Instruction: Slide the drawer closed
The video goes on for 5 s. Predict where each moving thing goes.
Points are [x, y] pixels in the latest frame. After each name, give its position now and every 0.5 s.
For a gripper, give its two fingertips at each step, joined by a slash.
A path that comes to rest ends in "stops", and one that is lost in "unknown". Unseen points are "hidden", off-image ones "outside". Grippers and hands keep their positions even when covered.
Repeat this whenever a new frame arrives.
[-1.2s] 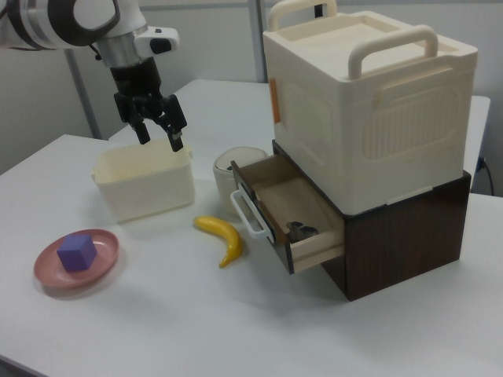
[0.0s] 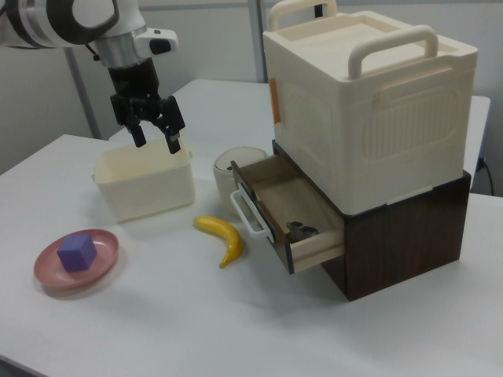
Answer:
dark wooden drawer with white handle: [297, 209] [297, 209] [297, 209] [297, 209] [297, 209] [299, 209] [320, 203] [333, 198] [341, 196] [345, 194] [346, 194]
gripper: [175, 151]/[144, 145] [174, 158]/[143, 152] [179, 189]/[156, 183] [180, 233]/[180, 233] [206, 243]/[206, 243] [240, 251]/[240, 251] [267, 240]/[267, 240] [287, 235]/[287, 235] [299, 226]/[299, 225] [300, 230]/[300, 230] [245, 235]/[245, 235]

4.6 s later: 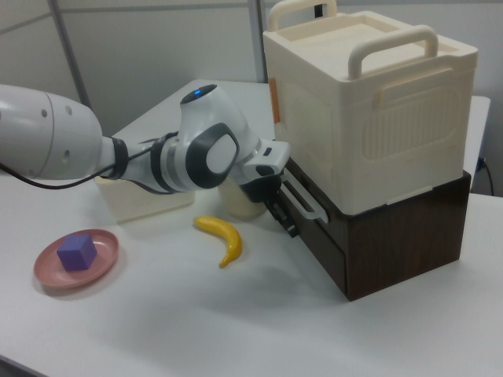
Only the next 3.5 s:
gripper: [297, 233]/[297, 233] [235, 231]/[235, 231] [177, 175]/[177, 175] [158, 145]/[137, 137] [180, 136]/[149, 129] [178, 138]/[155, 126] [183, 146]/[156, 137] [185, 148]/[153, 143]

